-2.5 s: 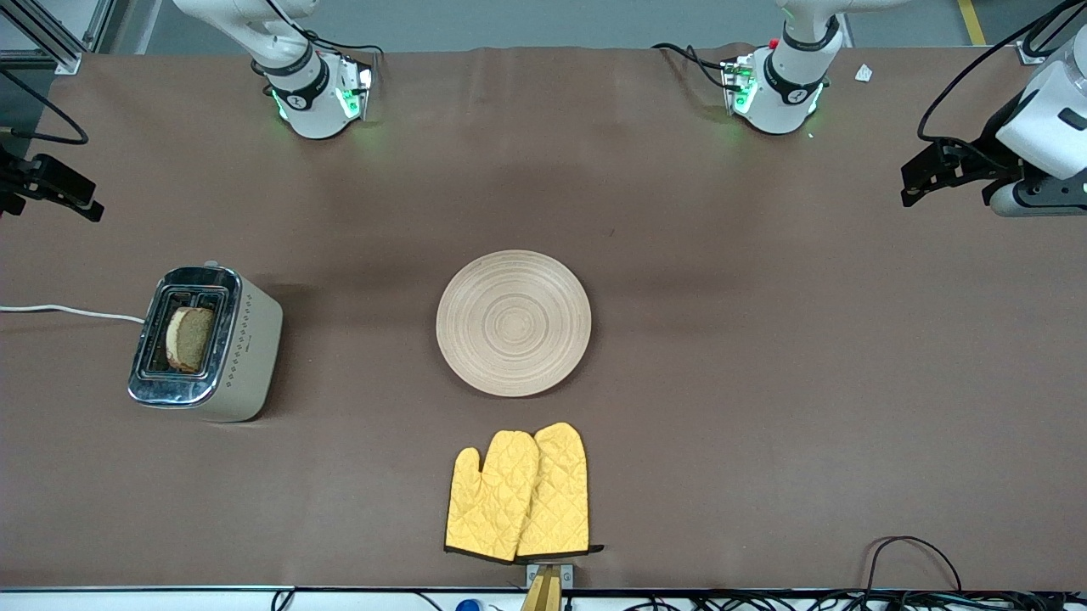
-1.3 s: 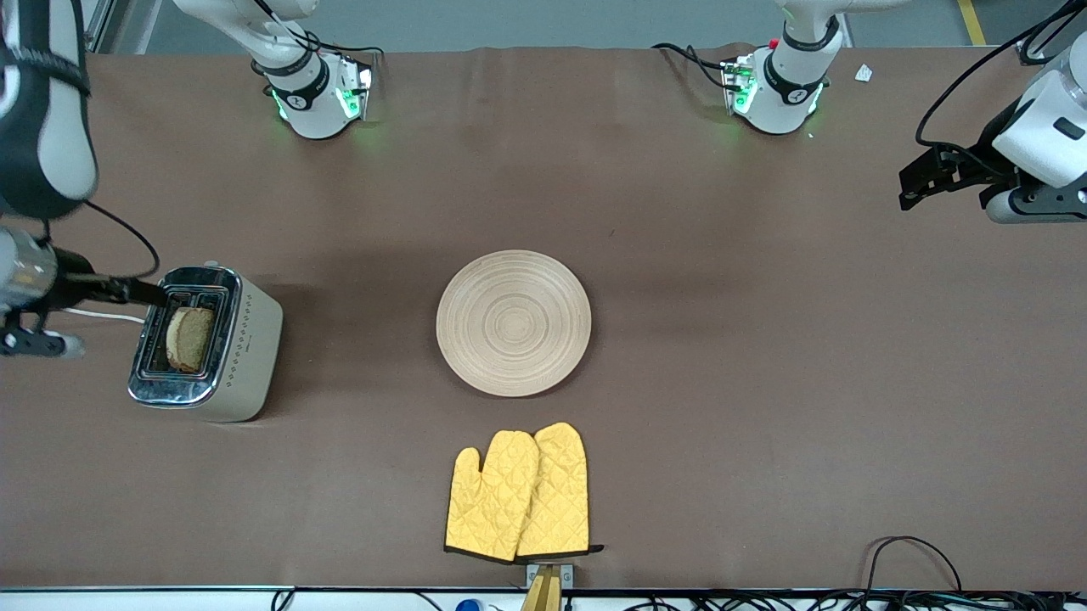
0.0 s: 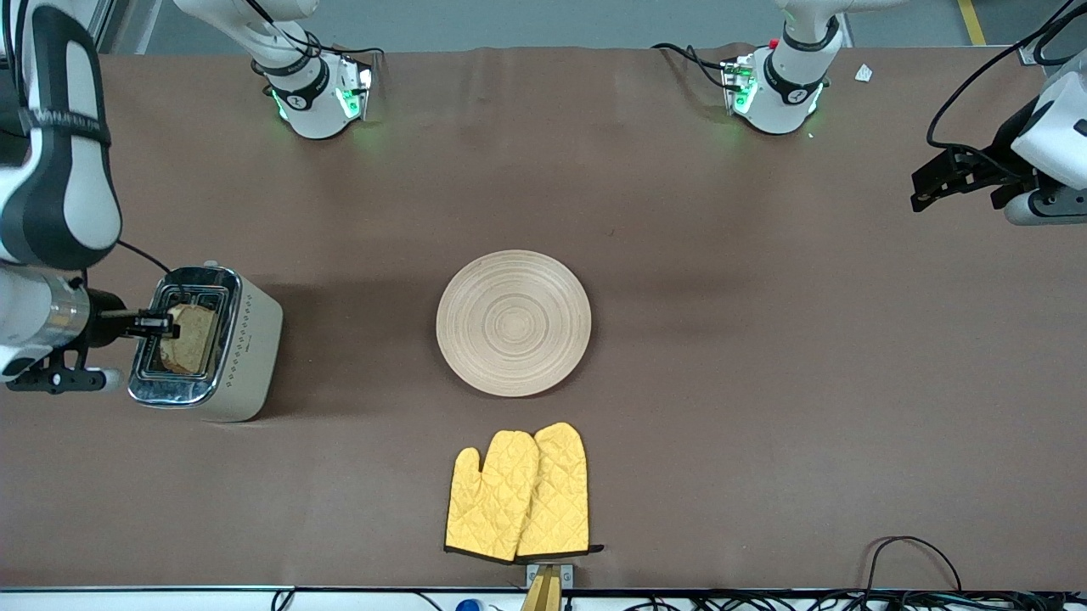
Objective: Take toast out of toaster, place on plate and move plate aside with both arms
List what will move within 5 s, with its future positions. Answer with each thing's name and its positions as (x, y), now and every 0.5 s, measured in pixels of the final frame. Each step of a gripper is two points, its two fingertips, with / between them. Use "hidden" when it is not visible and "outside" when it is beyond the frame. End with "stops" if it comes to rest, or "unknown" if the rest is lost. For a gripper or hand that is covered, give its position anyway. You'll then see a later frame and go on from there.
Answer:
slice of toast: (188, 338) (317, 338) (446, 339) (533, 336) (527, 336) stops
robot's left gripper: (916, 206)/(988, 204) (916, 207)/(989, 204) (916, 207)/(989, 204) (913, 206)/(986, 204) (907, 208)/(978, 207) (898, 212)/(967, 212) (837, 268)/(888, 271) (753, 319)/(790, 326) (671, 336)/(693, 348) (611, 335)/(625, 348) (580, 328)/(590, 340)
robot's right gripper: (170, 331)/(175, 331) (253, 293)/(258, 293) (430, 321)/(432, 321) (521, 320)/(525, 320) (449, 323)/(477, 321) (274, 345)/(326, 347) (97, 331)/(159, 337) (23, 259)/(92, 268) (38, 243)/(106, 251) (37, 241)/(105, 249) (48, 240)/(116, 247)

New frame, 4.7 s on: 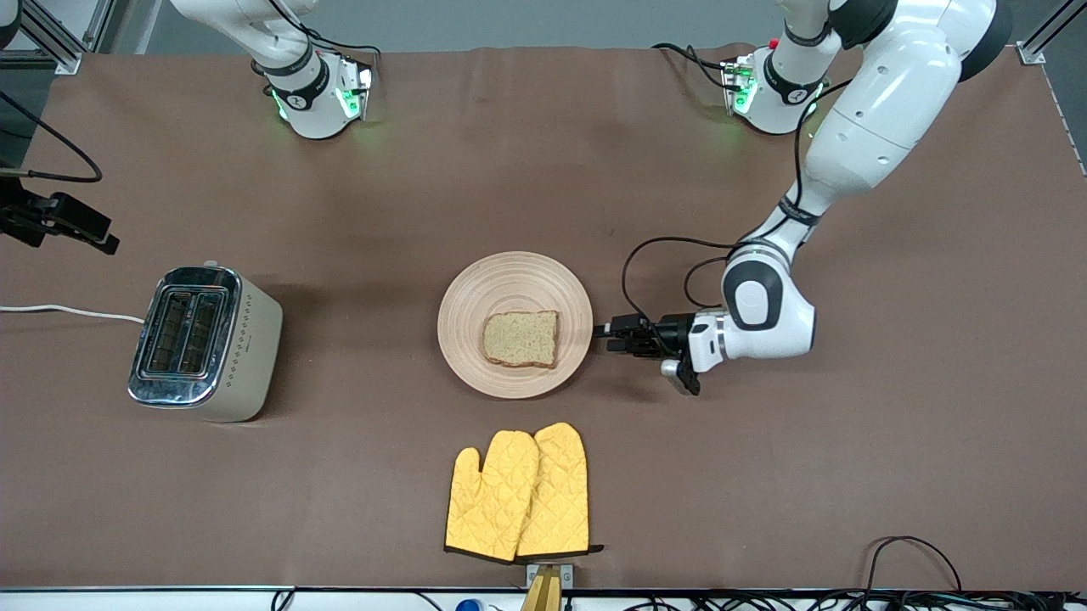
slice of toast: (520, 338) (520, 338) (520, 338) (584, 351) (653, 366) (722, 381) (776, 384) (800, 385) stops
round wooden plate: (515, 324) (515, 324) (515, 324) (579, 339) (647, 356) (716, 372) (769, 377) (793, 378) stops
robot's left gripper: (594, 332)/(607, 345) (580, 328)/(588, 338) (577, 331)/(579, 333) (581, 341)/(582, 343) (648, 373)/(650, 375) (790, 374)/(791, 375) (851, 373)/(851, 374) (856, 369)/(857, 372) (879, 374)/(886, 384) (899, 384)/(915, 390) (865, 361)/(899, 357)

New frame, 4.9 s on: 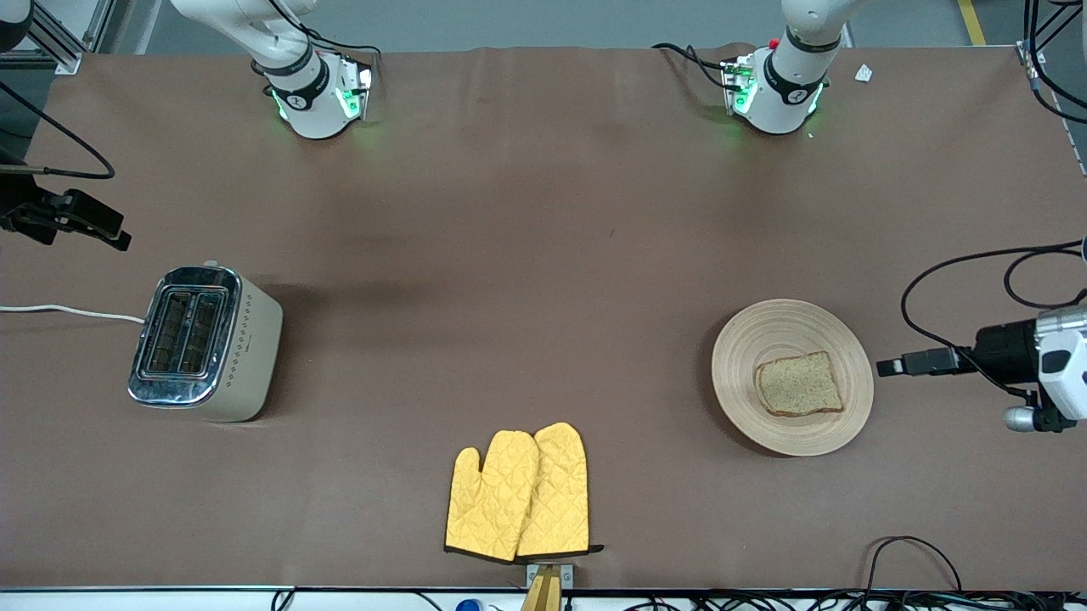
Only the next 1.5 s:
robot's left gripper: (880, 371)/(909, 370) (821, 317)/(871, 311) (837, 278)/(902, 272) (875, 219)/(947, 214)

